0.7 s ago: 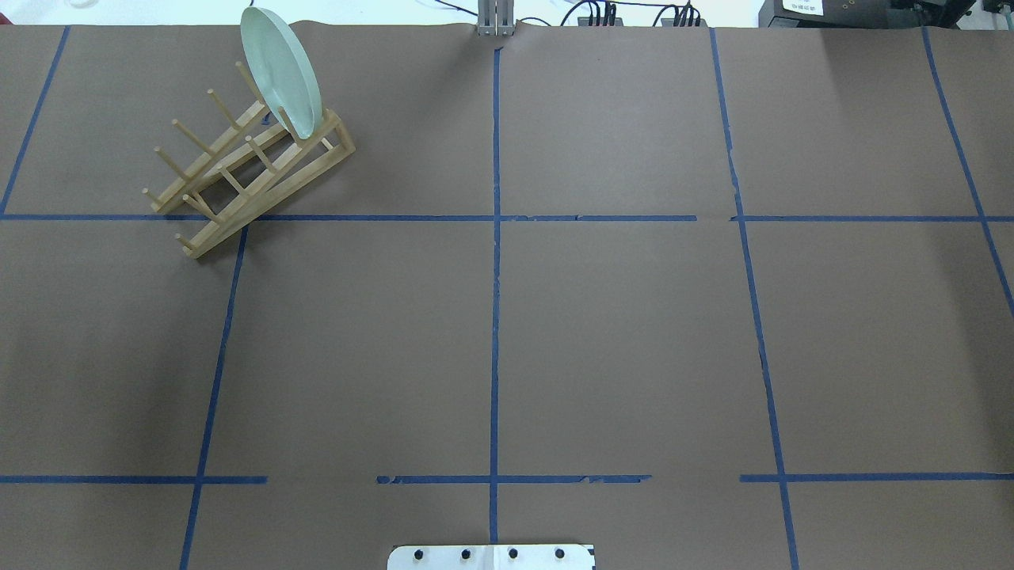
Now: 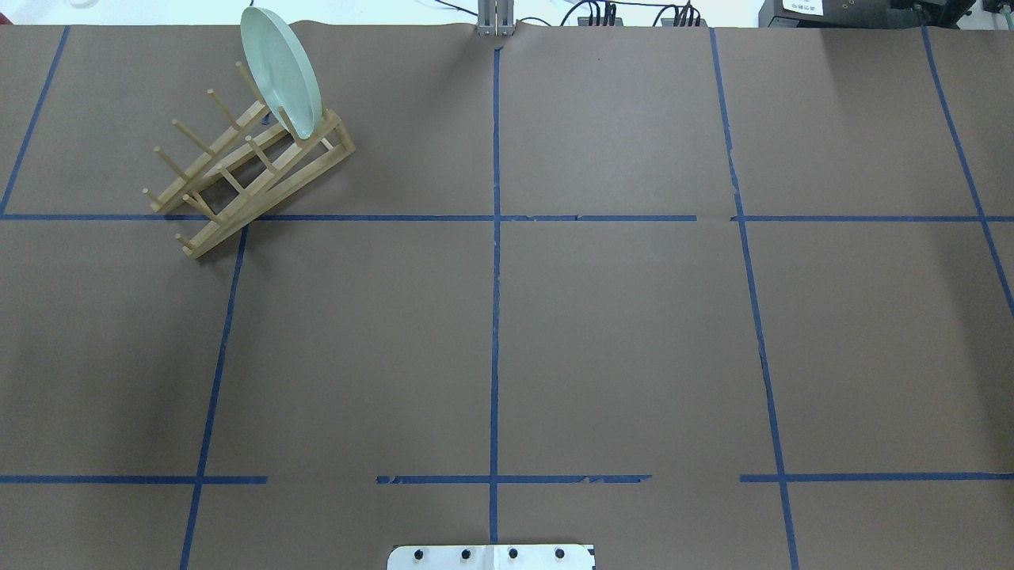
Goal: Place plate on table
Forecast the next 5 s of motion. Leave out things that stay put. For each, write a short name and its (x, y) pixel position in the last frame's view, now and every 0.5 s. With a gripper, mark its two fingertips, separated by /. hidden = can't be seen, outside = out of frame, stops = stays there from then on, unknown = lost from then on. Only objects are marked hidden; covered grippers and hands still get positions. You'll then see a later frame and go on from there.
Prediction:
pale green plate: (280, 71) (280, 71) (280, 71) (280, 71) (280, 71) (280, 71) (281, 71) (282, 63) (284, 56) (302, 62) (364, 187)
black robot gripper: outside outside outside (15, 99)/(10, 108) (102, 77)/(91, 88) (189, 56)/(173, 67) (268, 35)/(246, 48) (267, 24)/(251, 34) (266, 13)/(256, 21) (283, 19)/(273, 25) (372, 139)/(362, 146)

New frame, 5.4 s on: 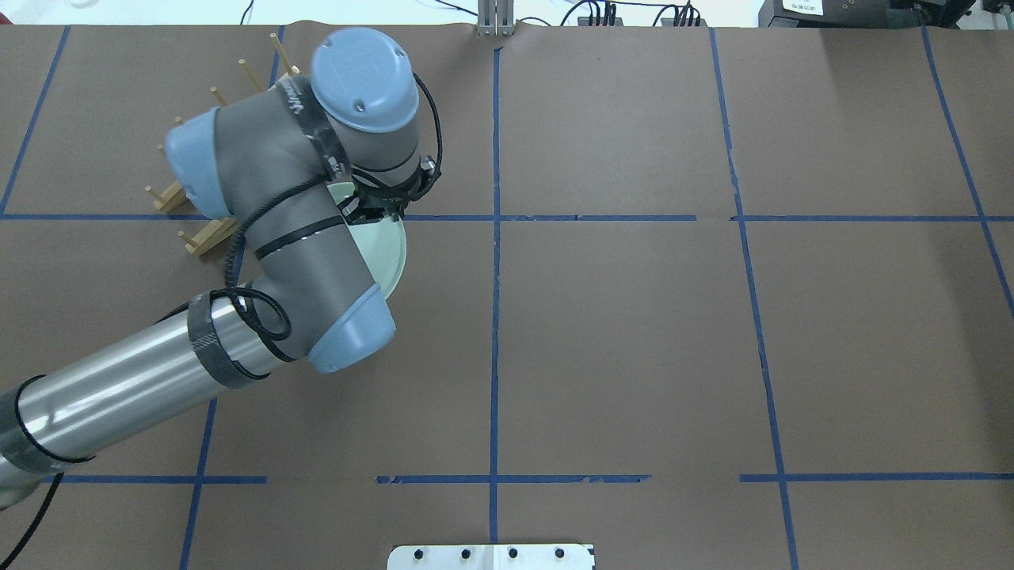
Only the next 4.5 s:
pale green plate: (352, 252) (354, 305) (356, 333) stops
black robot gripper: (374, 214)/(366, 220) (398, 270)/(392, 278) (407, 255)/(396, 273) (318, 101)/(292, 112) (108, 55)/(95, 67) outside outside outside outside outside

